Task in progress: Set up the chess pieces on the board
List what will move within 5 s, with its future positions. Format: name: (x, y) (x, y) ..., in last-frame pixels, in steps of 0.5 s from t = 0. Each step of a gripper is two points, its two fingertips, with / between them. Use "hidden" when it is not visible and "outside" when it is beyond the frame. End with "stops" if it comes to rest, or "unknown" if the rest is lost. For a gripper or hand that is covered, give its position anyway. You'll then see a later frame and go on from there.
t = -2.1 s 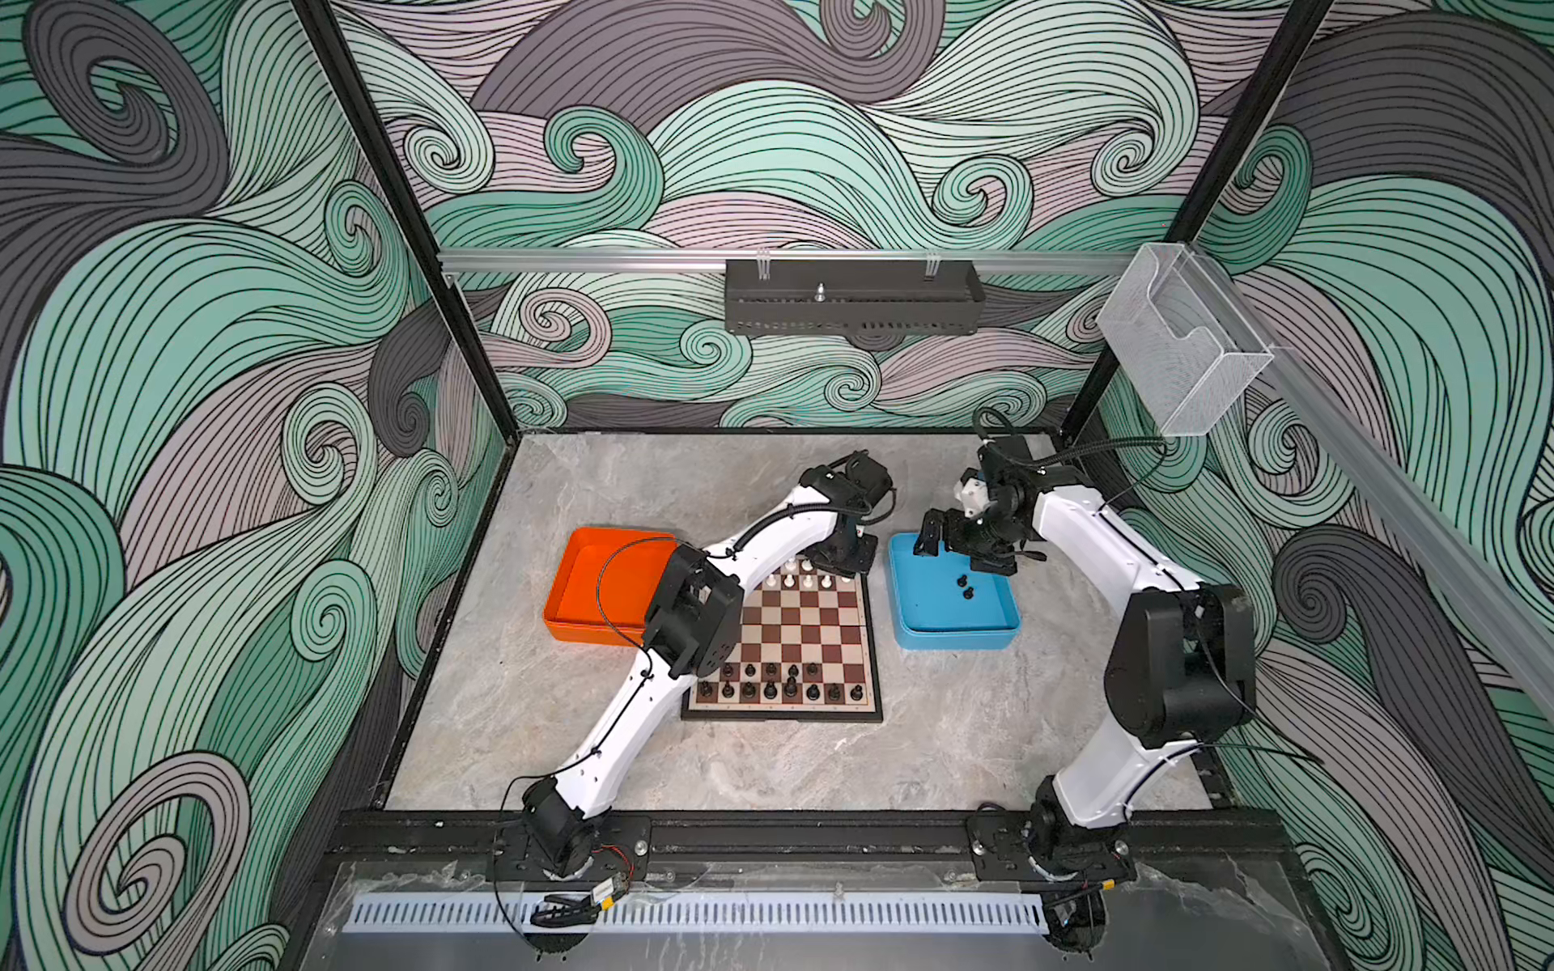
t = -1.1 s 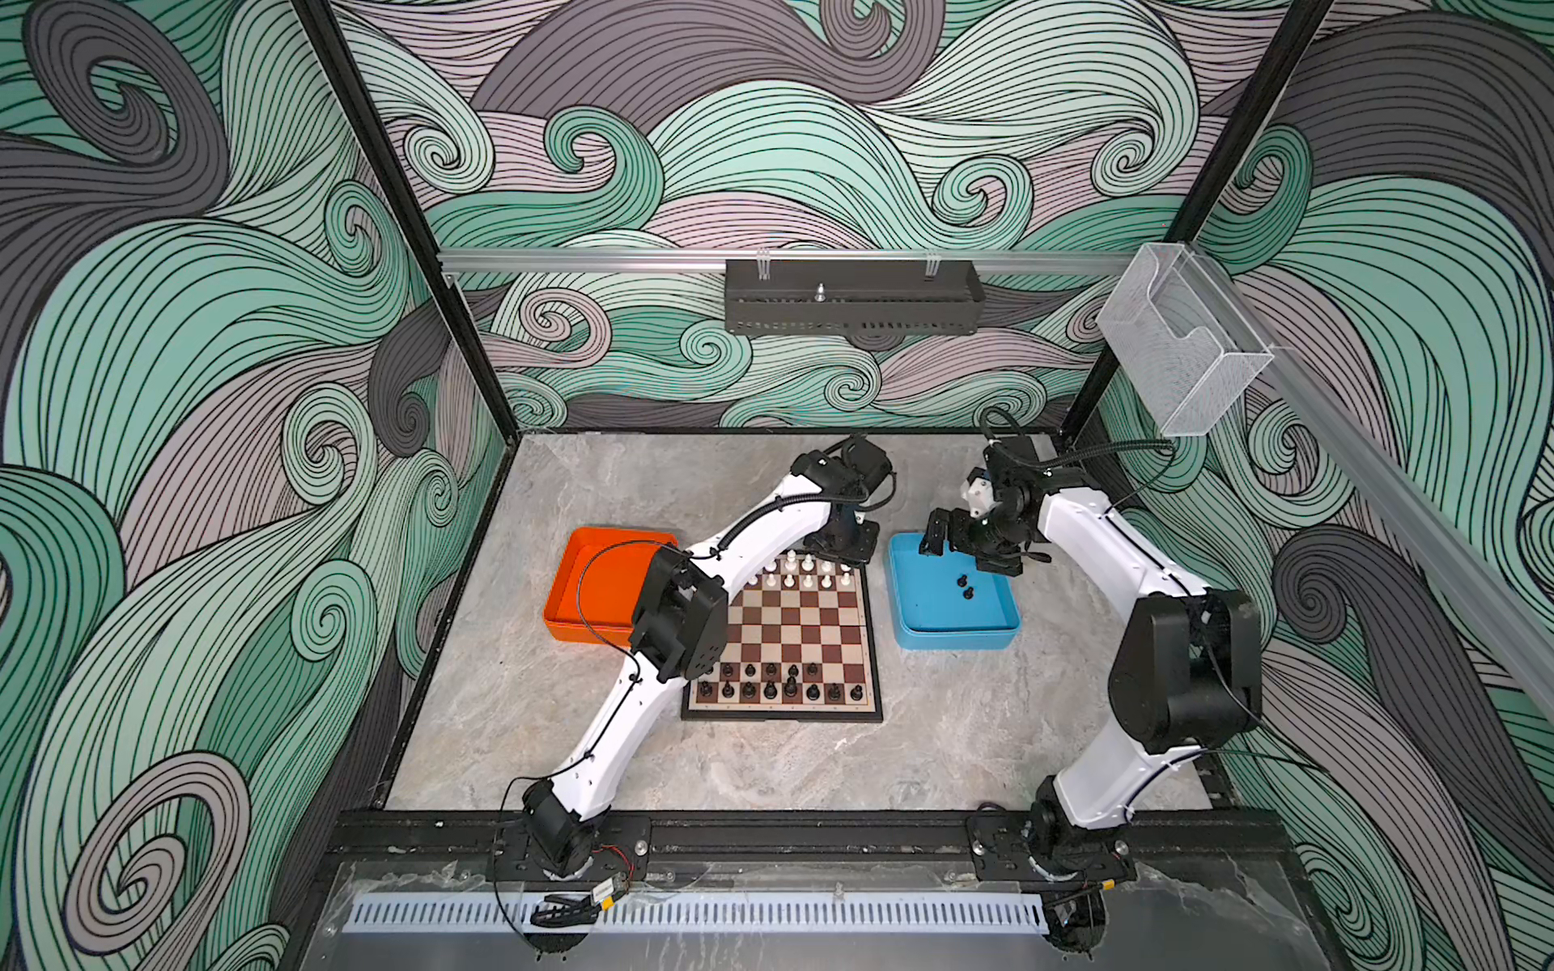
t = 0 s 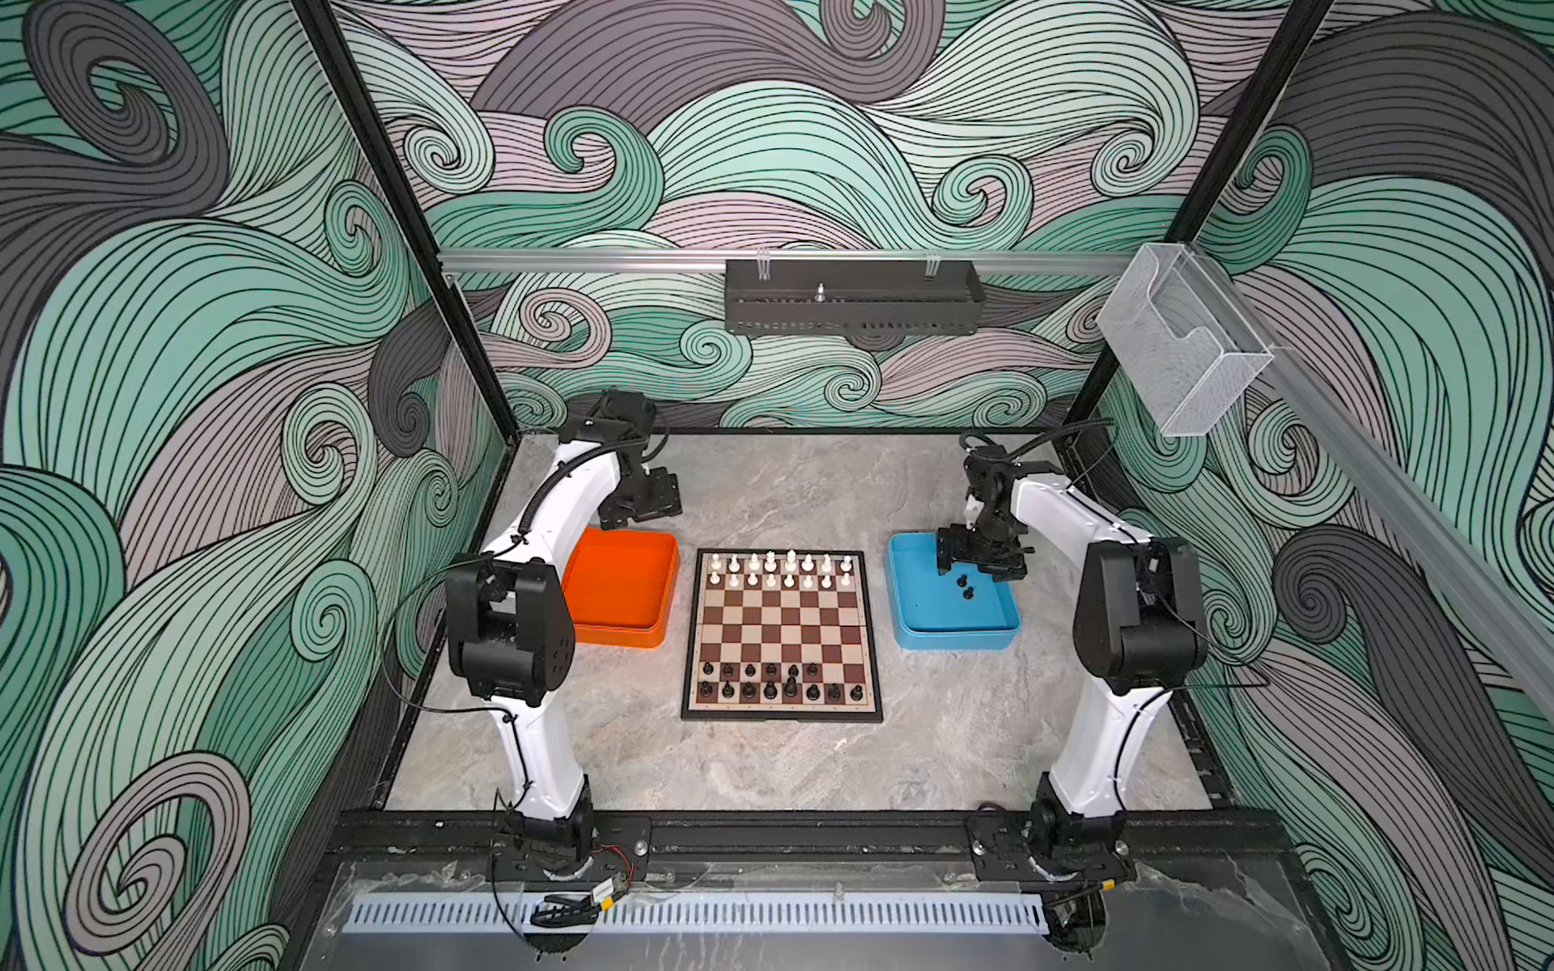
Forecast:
black chess pawn: (962, 580) (962, 580) (962, 580) (962, 580) (962, 580) (962, 580) (962, 576) (926, 569) (883, 608) (839, 648) (829, 665)
robot's right gripper: (941, 572)/(993, 578) (952, 575)/(979, 578) (953, 578)/(973, 581) (958, 579)/(968, 580) (957, 580)/(968, 582) (958, 578)/(967, 580) (960, 577)/(965, 577) (914, 568)/(920, 568) (855, 637)/(861, 636) (836, 653)/(842, 651) (830, 665)/(836, 664)

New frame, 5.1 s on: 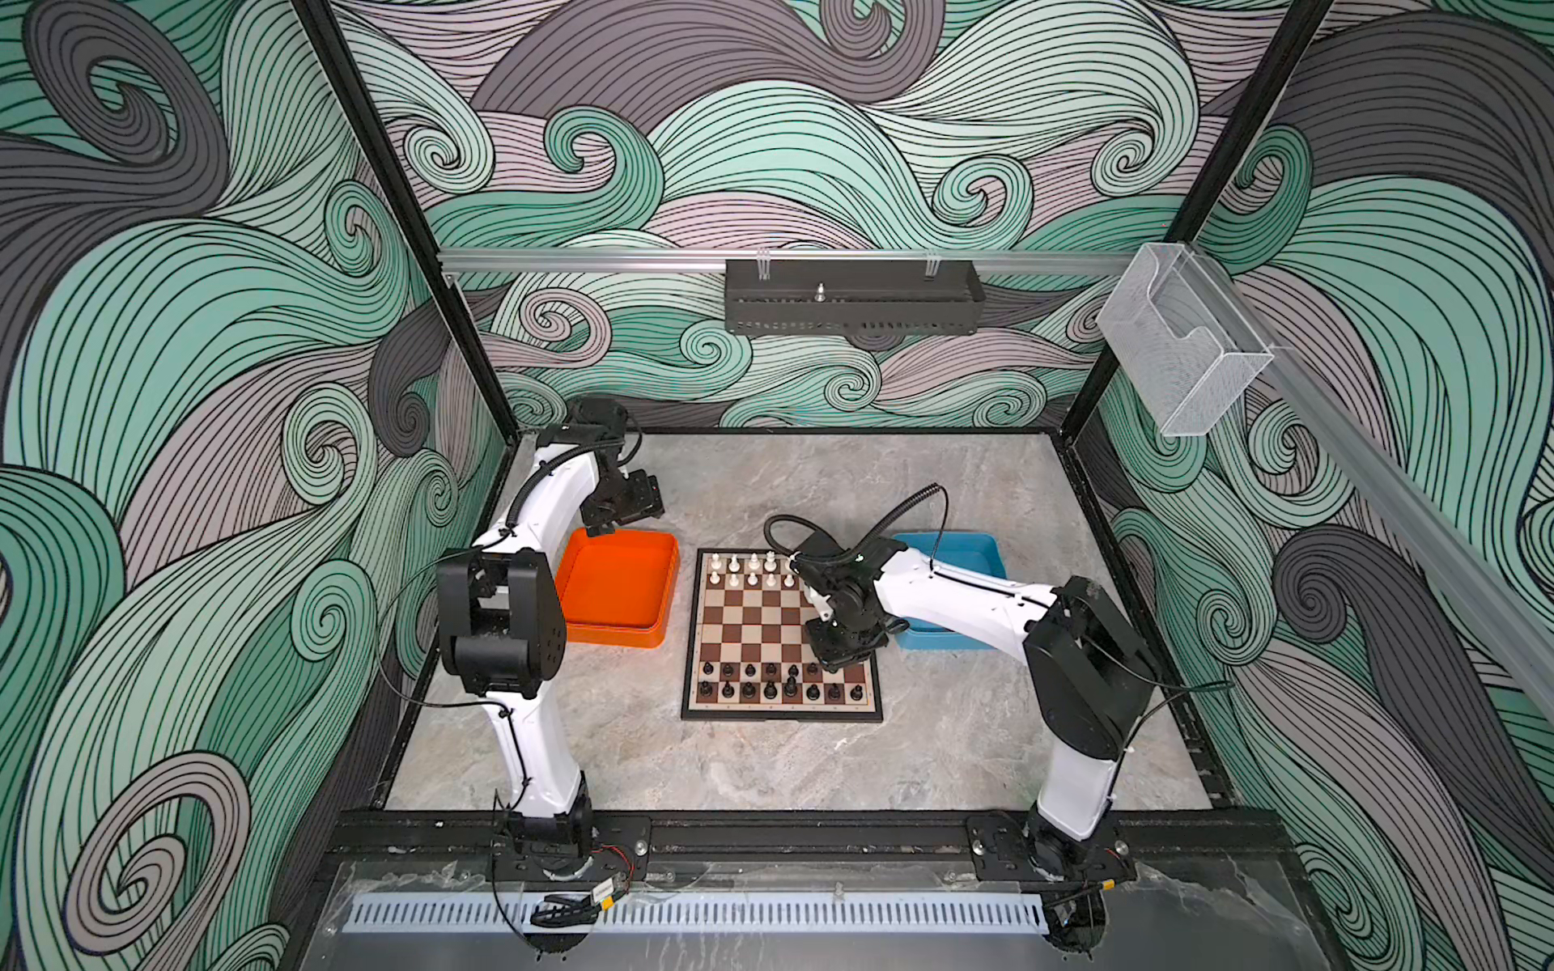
robot's left gripper: (614, 529)/(657, 515) (615, 529)/(658, 515) (615, 529)/(658, 515) (615, 530)/(658, 515) (615, 531)/(659, 516) (615, 531)/(659, 516) (615, 532)/(659, 517) (621, 533)/(664, 518) (673, 526)/(725, 522) stops
robot's right gripper: (830, 666)/(836, 664) (829, 668)/(835, 666) (828, 670)/(835, 668) (829, 674)/(838, 672) (831, 673)/(841, 670) (829, 670)/(839, 667) (828, 653)/(846, 647) (868, 571)/(925, 565) (956, 545)/(1018, 557) (956, 565)/(1006, 577) (955, 568)/(994, 576)

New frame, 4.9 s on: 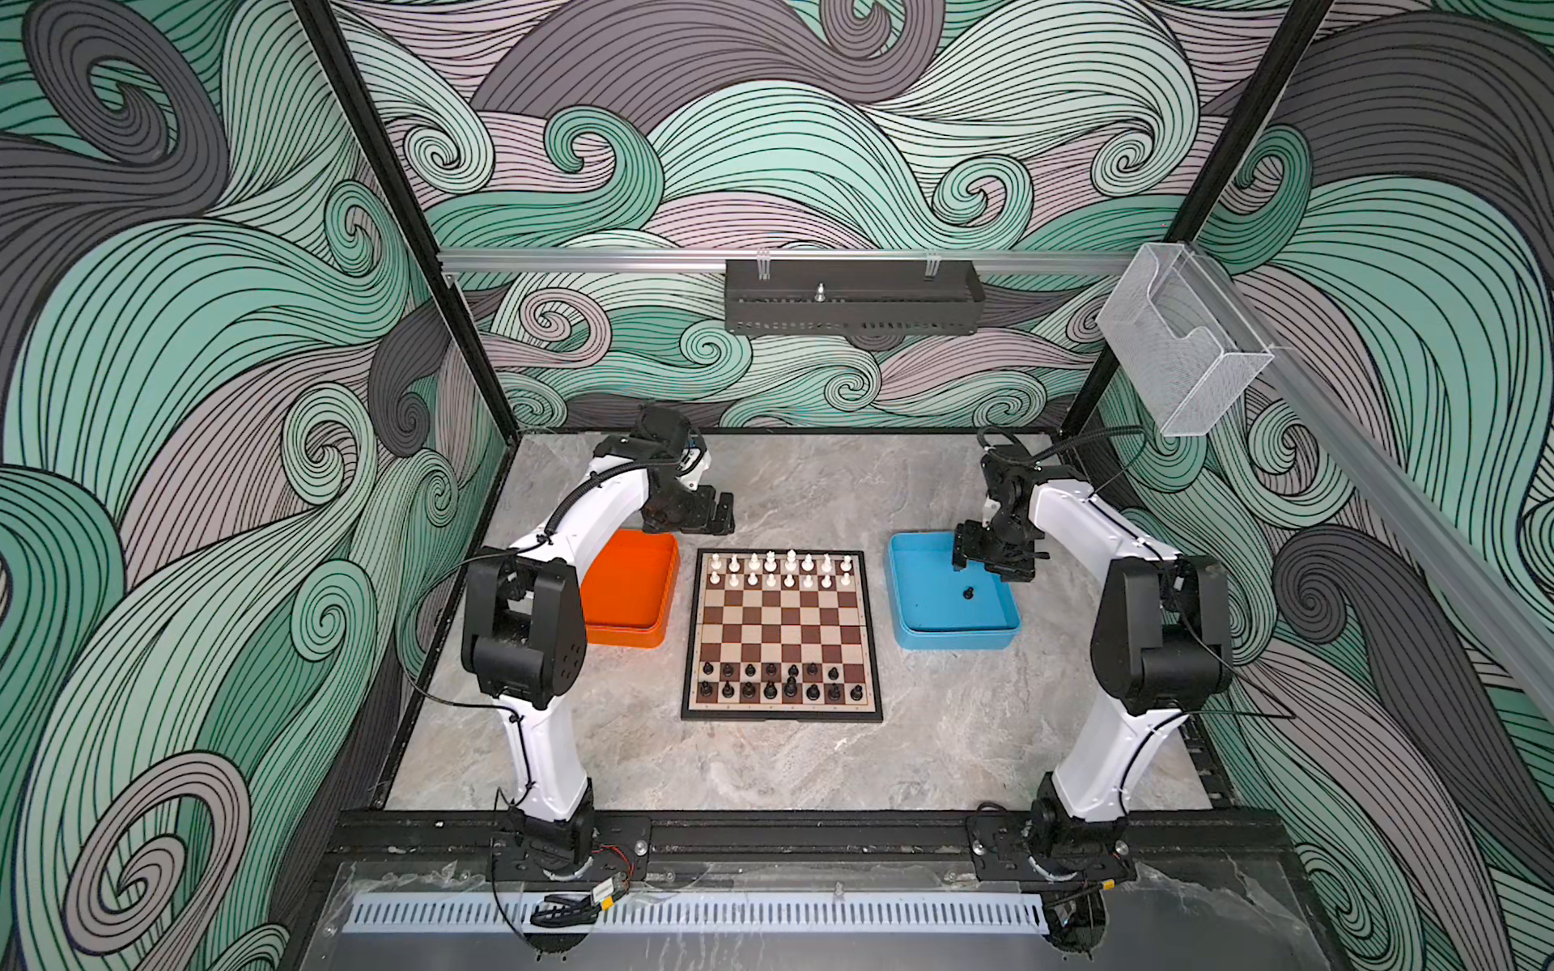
black chess pawn: (969, 592) (969, 592) (969, 592) (969, 592) (968, 592) (968, 592) (967, 592) (952, 587) (935, 581) (873, 624) (852, 651)
robot's right gripper: (956, 568)/(1000, 577) (956, 582)/(984, 588) (958, 588)/(977, 592) (959, 591)/(974, 594) (960, 591)/(974, 594) (962, 591)/(972, 593) (965, 589)/(973, 591) (968, 582)/(974, 583) (942, 577)/(948, 577) (867, 624)/(873, 623) (848, 648)/(855, 647)

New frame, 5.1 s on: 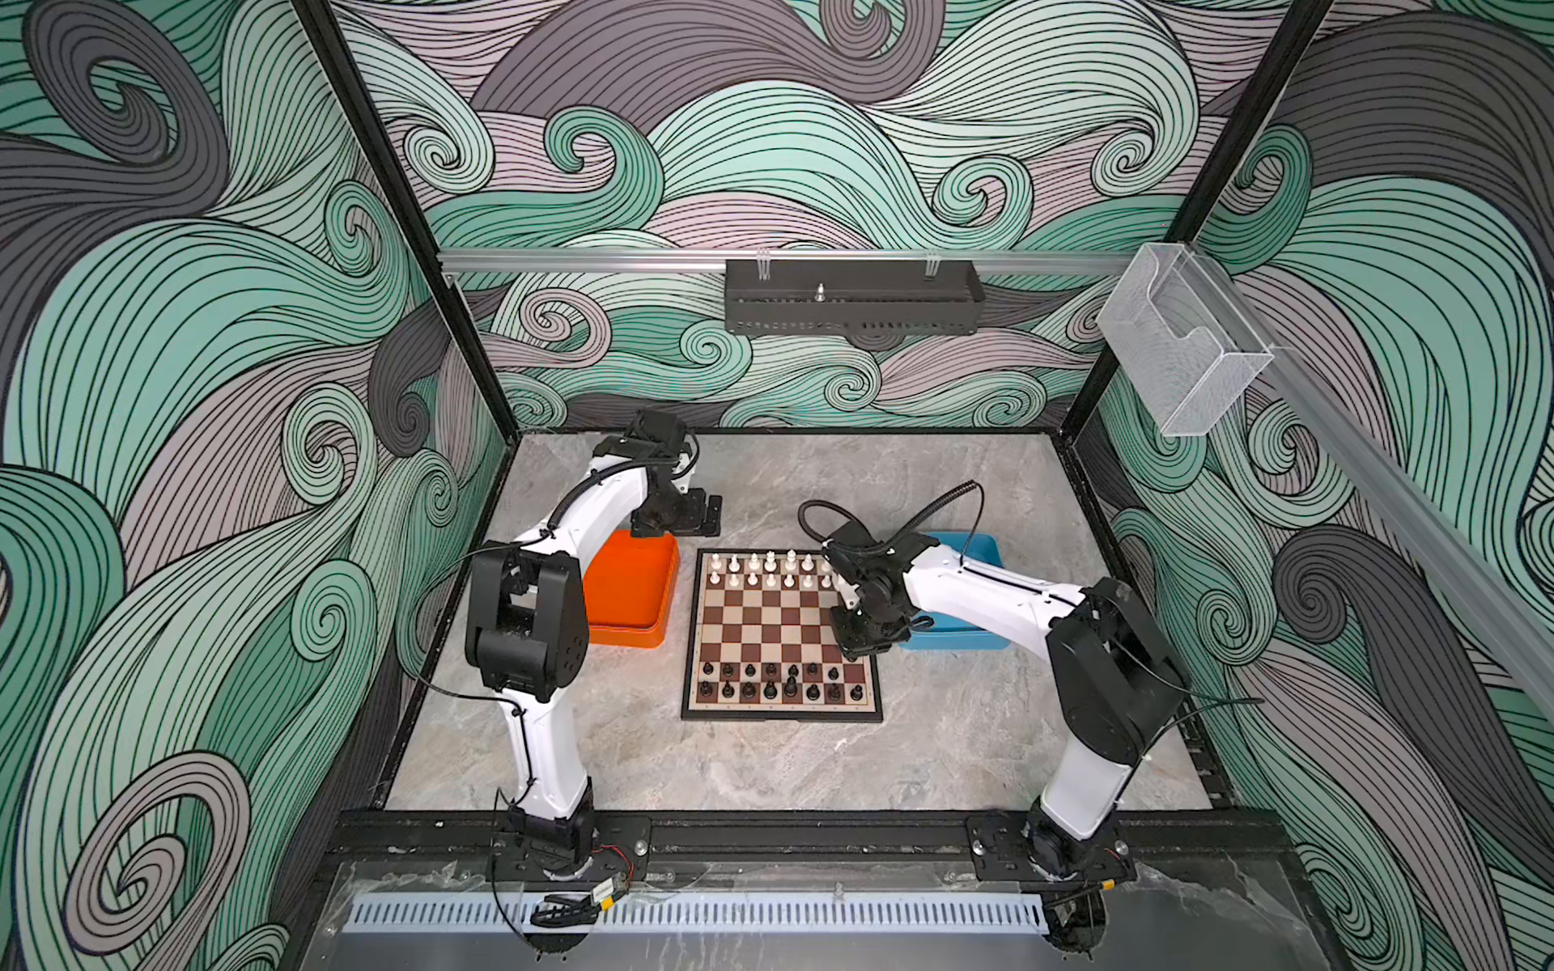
robot's left gripper: (666, 533)/(720, 532) (666, 534)/(720, 533) (667, 534)/(720, 533) (667, 535)/(720, 533) (667, 535)/(720, 533) (667, 535)/(720, 533) (664, 535)/(718, 533) (619, 532)/(673, 522) (556, 509)/(602, 484) (522, 475)/(569, 457) (530, 428)/(576, 422)
robot's right gripper: (849, 653)/(855, 652) (849, 663)/(855, 662) (851, 665)/(857, 664) (850, 667)/(857, 666) (849, 670)/(859, 668) (850, 664)/(865, 661) (861, 607)/(878, 606) (882, 534)/(906, 534) (944, 484)/(1001, 500) (982, 479)/(1036, 502) (995, 483)/(1054, 499)

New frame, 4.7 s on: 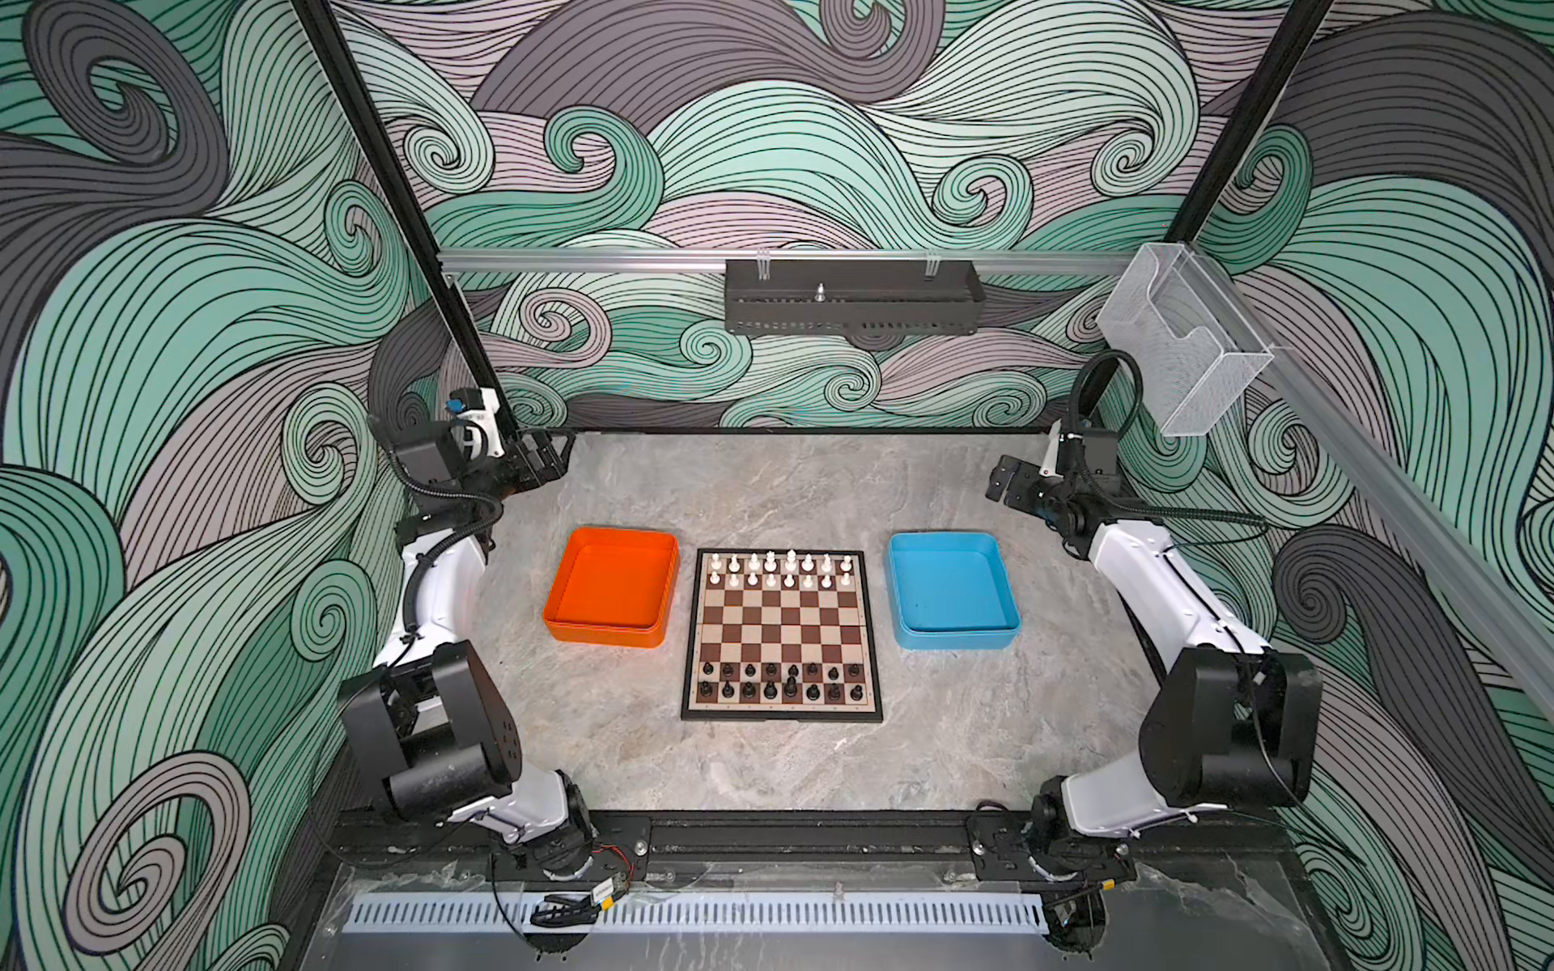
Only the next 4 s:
robot's left gripper: (526, 449)/(572, 436) (533, 451)/(582, 448) (531, 486)/(583, 483) (549, 541)/(604, 532) (565, 559)/(621, 553) stops
robot's right gripper: (993, 474)/(1051, 494) (992, 490)/(1052, 501) (984, 513)/(1045, 518) (981, 526)/(1041, 531) (982, 544)/(1042, 549) (961, 566)/(1018, 567) (956, 555)/(1012, 554) stops

